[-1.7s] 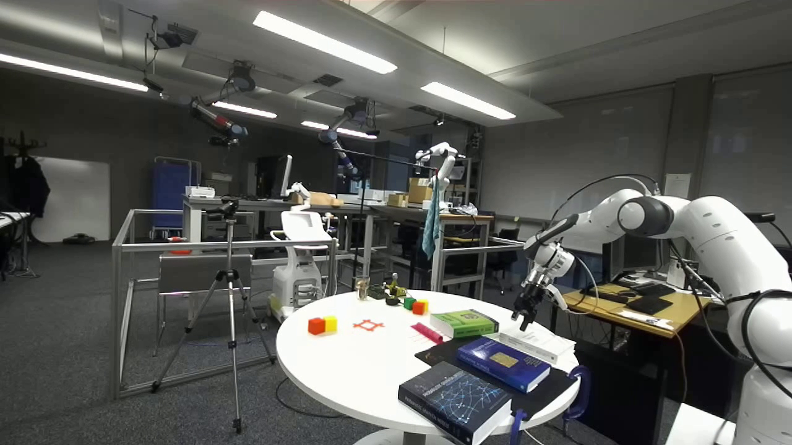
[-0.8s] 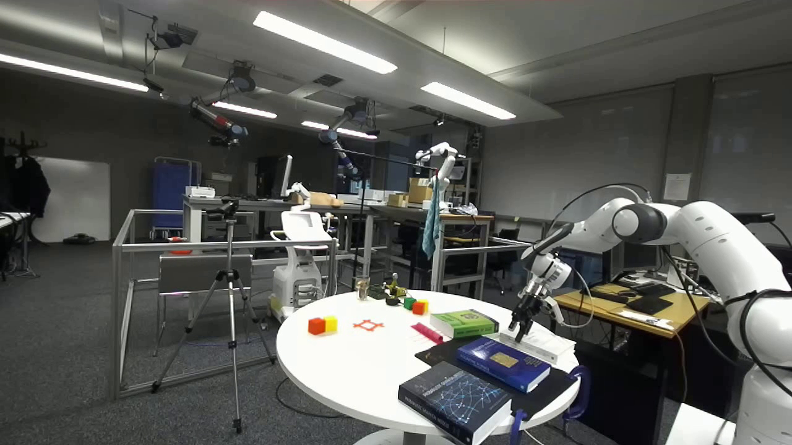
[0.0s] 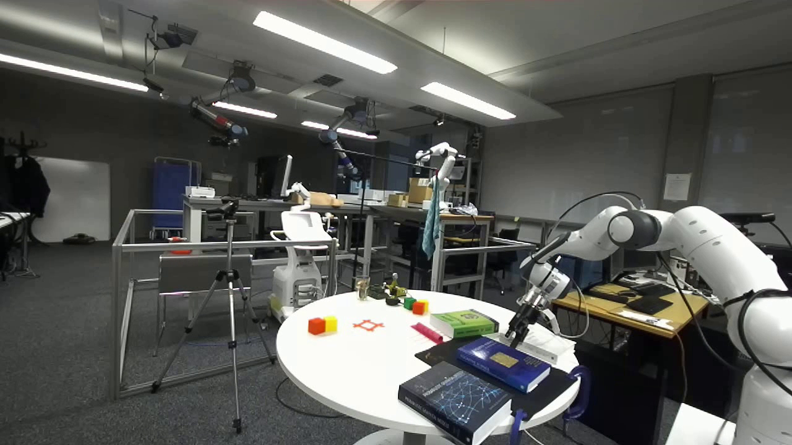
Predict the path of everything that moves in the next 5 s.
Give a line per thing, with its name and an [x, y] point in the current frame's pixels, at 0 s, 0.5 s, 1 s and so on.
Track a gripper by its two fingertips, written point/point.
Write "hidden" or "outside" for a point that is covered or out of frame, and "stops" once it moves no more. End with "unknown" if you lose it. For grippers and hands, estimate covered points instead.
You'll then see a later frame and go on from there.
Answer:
gripper: [512, 349]/[507, 341] [510, 349]/[505, 341] [510, 350]/[505, 341] [510, 350]/[505, 341] [509, 349]/[505, 340] [508, 346]/[503, 337] [505, 340]/[501, 332] [502, 335]/[496, 326] [496, 328]/[490, 318] [490, 321]/[484, 311] [485, 316]/[479, 304]

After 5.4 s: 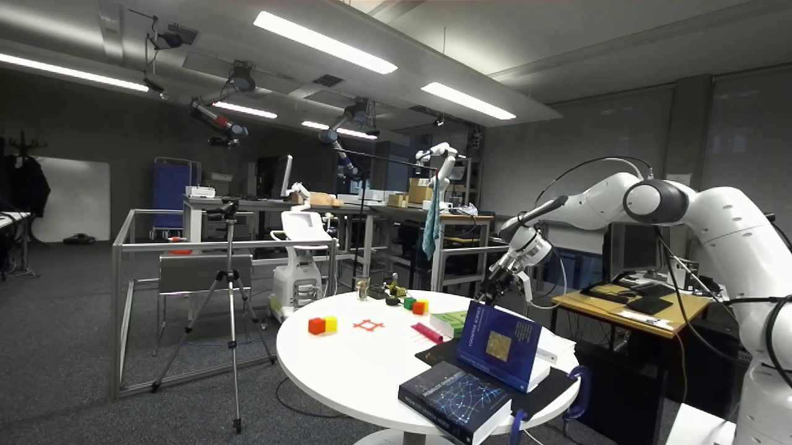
blue book with gold emblem: [501, 351] [500, 352] [499, 352] [497, 355] [496, 358] [495, 361] [493, 363] [492, 365] stops
gripper: [481, 315]/[476, 303] [478, 319]/[473, 307] [474, 324]/[470, 311] [473, 332]/[470, 318] [479, 345]/[475, 331] [486, 355]/[481, 341] [491, 364]/[486, 350] [496, 376]/[491, 363] [497, 386]/[492, 374] [495, 381]/[491, 370] [490, 370]/[487, 361]

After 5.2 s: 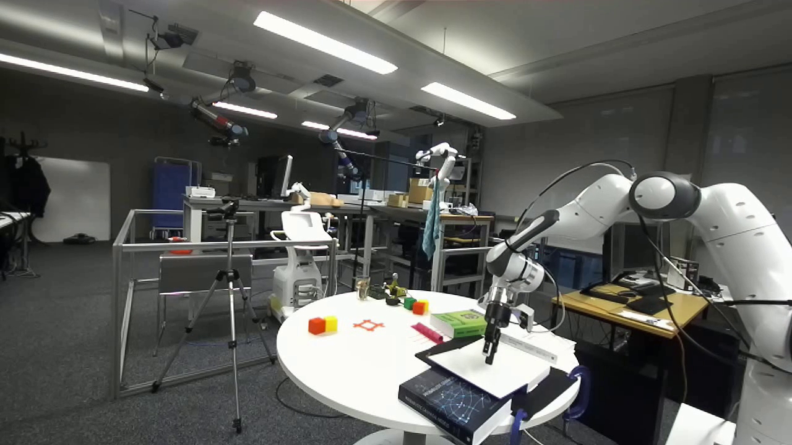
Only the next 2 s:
gripper: [489, 364]/[486, 357] [483, 334]/[479, 328] [493, 300]/[485, 295] [512, 280]/[502, 279] [529, 272]/[517, 271]

